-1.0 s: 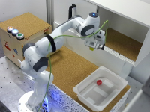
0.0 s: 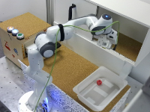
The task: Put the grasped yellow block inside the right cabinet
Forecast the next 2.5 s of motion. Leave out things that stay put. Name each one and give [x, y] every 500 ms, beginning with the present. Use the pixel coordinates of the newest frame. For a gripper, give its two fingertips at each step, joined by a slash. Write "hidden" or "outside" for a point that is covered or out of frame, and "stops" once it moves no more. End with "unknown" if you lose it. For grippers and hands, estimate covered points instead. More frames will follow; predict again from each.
robot gripper: [103, 44]/[107, 46] [106, 42]/[109, 44] [107, 40]/[110, 42] [107, 41]/[111, 43] [108, 41]/[112, 43] [109, 41]/[112, 43]

